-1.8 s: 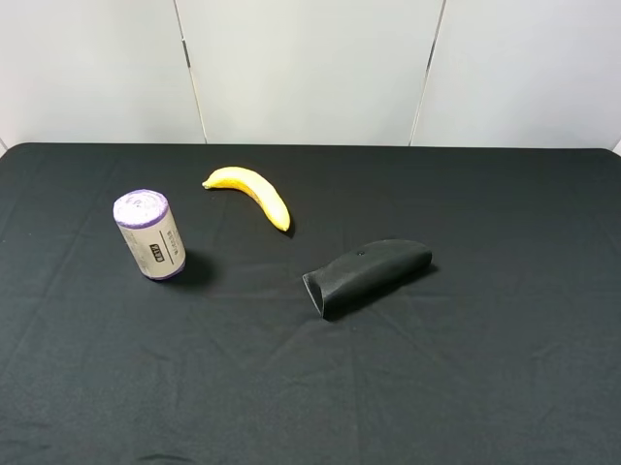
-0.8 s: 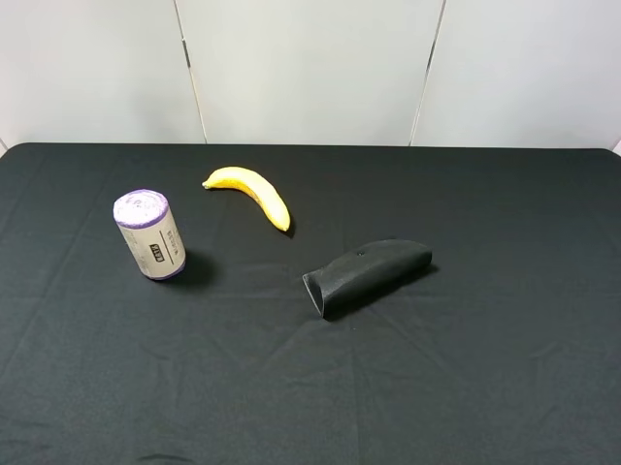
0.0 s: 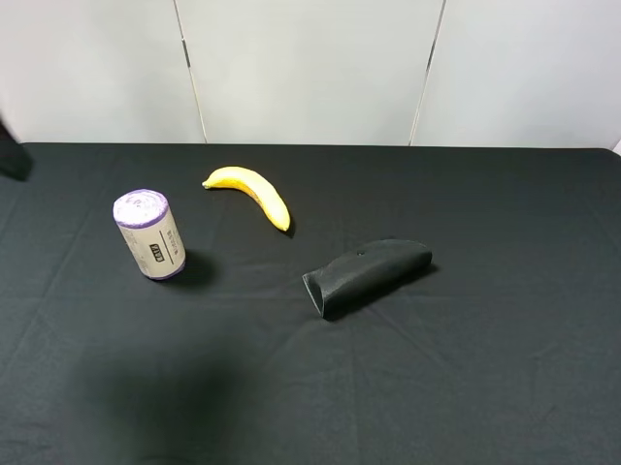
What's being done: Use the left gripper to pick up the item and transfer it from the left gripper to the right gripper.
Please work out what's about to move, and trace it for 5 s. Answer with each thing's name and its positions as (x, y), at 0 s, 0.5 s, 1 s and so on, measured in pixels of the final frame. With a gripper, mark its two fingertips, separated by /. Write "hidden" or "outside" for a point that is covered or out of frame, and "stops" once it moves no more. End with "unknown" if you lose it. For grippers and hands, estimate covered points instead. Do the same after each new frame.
purple roll with paper label: (149, 235) (149, 235) (149, 235) (149, 235) (151, 235) (149, 229) (148, 195) (184, 175) (247, 157) (294, 154) (323, 167)
left gripper: (0, 174)/(25, 179) (38, 183)/(128, 190) (91, 222)/(171, 231) (117, 237)/(190, 248) (129, 239)/(176, 245) (127, 233)/(172, 239) (123, 197)/(171, 203) (161, 179)/(207, 176) (223, 167)/(266, 146) (269, 167)/(310, 135) (297, 181)/(337, 144)

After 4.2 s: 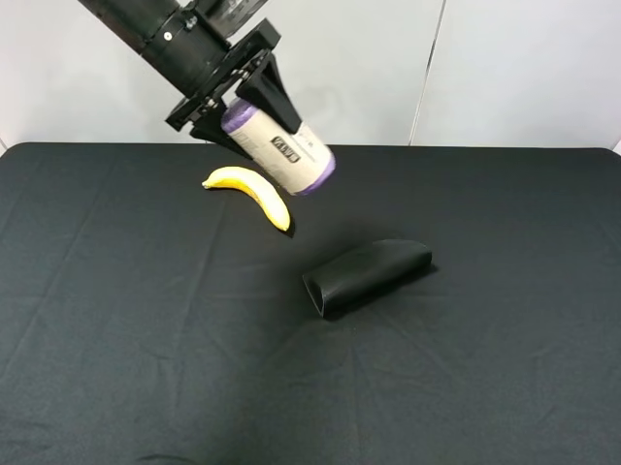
purple roll with paper label: (278, 147) (308, 160) (337, 173) (354, 180) (356, 177) (361, 164) (366, 154) stops
left gripper: (254, 160)/(296, 130) (283, 173)/(323, 139) (311, 187)/(351, 148) (327, 195)/(366, 153) (330, 192)/(369, 149) (339, 183)/(376, 134) (345, 175)/(382, 123) (346, 175)/(382, 122) (346, 174)/(383, 120) (341, 178)/(396, 100) (313, 164)/(363, 78)
right gripper: outside outside outside (472, 210)/(533, 162) (382, 204)/(424, 163) (361, 206)/(404, 156) (347, 204)/(386, 153) (353, 194)/(379, 158) (355, 193)/(379, 158) (355, 197)/(380, 160) (355, 198)/(380, 161)

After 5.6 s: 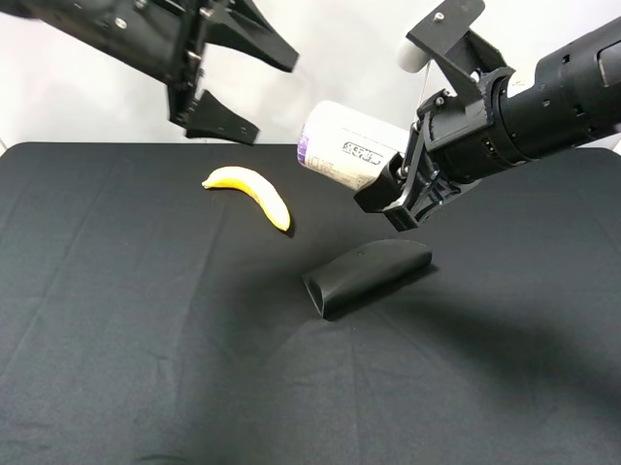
left gripper: (256, 137)/(295, 63) (161, 110)/(216, 63) (46, 90)/(107, 36) outside outside outside outside outside outside outside outside

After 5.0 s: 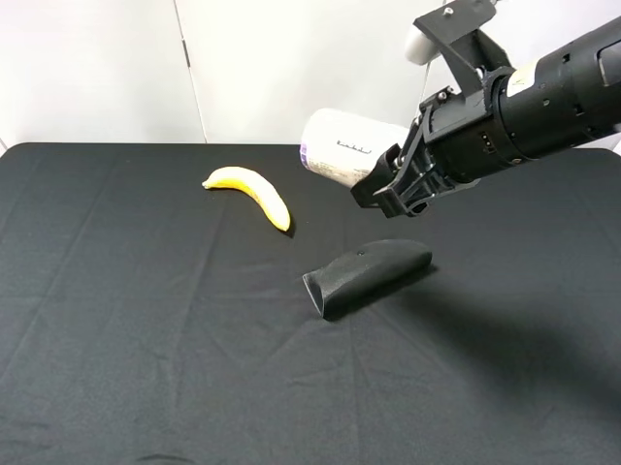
purple roll with paper label: (369, 154) (374, 156) (425, 179) (461, 191) (490, 201) (496, 212) (496, 246) stops
right gripper: (352, 193)/(385, 159) (358, 191)/(393, 160) (408, 204)/(440, 177) (442, 213)/(476, 189) (469, 221)/(506, 199) (474, 224)/(517, 204) (466, 228)/(535, 212) (475, 222)/(543, 207) (526, 196)/(586, 186) (568, 176)/(619, 170) outside

